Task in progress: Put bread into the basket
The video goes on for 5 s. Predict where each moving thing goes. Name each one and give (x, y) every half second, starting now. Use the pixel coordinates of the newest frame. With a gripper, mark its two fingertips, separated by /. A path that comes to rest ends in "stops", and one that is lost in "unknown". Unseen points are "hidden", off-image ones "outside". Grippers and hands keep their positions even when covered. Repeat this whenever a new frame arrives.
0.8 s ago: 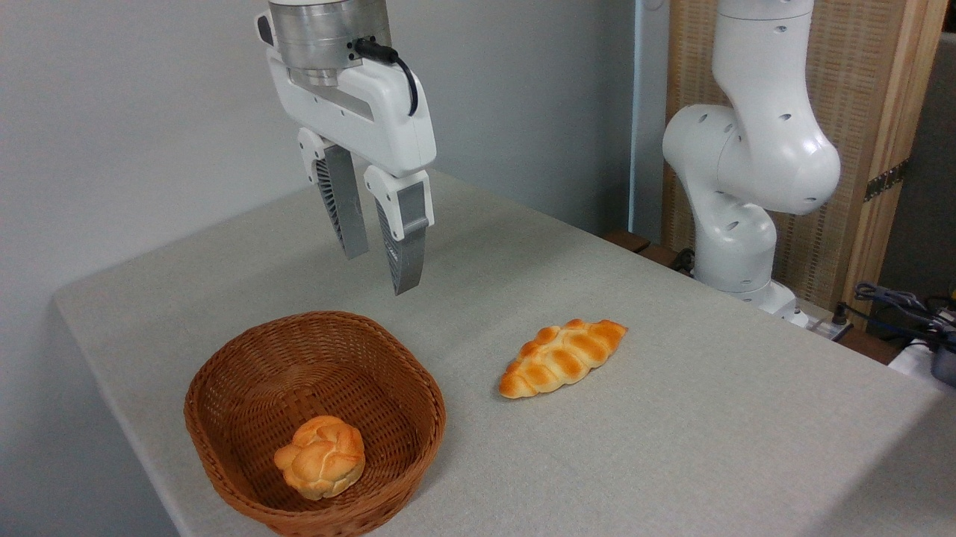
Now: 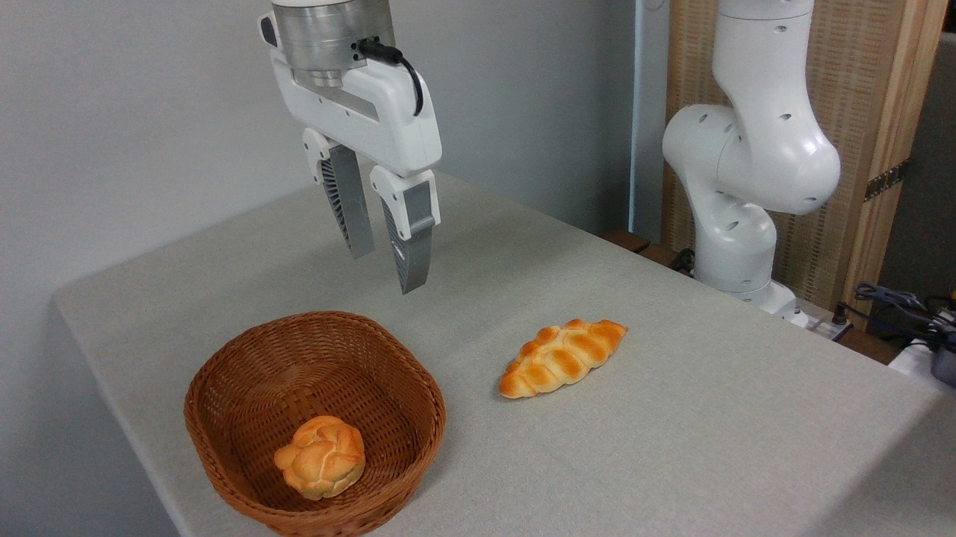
long golden croissant: (563, 357) (563, 357) (563, 357) (563, 357) (561, 352) (559, 348) (559, 348) (510, 328) (450, 304) (384, 309) (308, 359)
robot gripper: (363, 255)/(411, 289) (444, 255)/(496, 289) (502, 307)/(551, 342) (539, 328)/(586, 359) (543, 336)/(589, 368) (546, 342)/(590, 374) (548, 343)/(581, 369) (502, 323)/(530, 347) (444, 297)/(468, 320) (379, 299)/(400, 322) (305, 343)/(326, 366)

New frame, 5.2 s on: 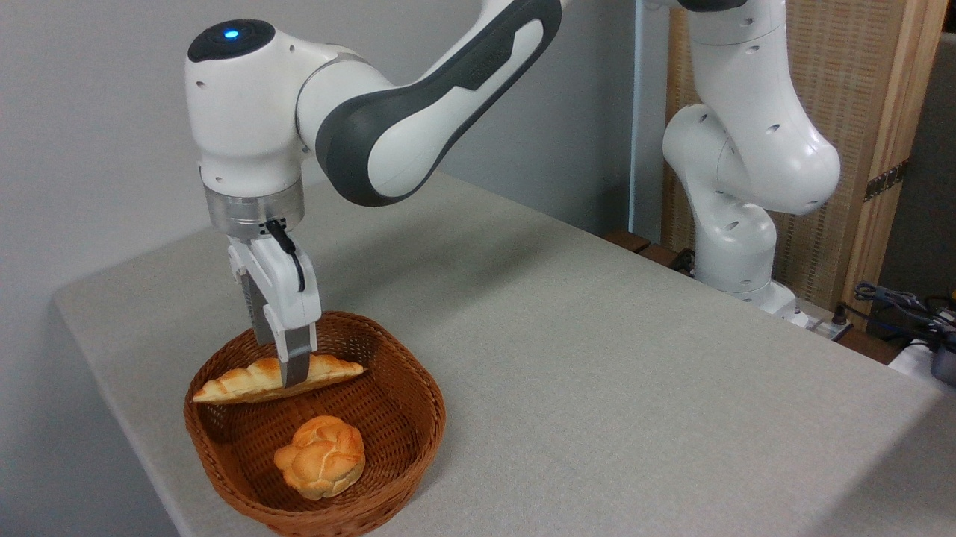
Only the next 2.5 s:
robot gripper: (275, 361)/(296, 383) (281, 333)/(311, 377) (333, 286)/(382, 336) (338, 261)/(387, 298) (348, 262)/(401, 297) (356, 260)/(408, 294)

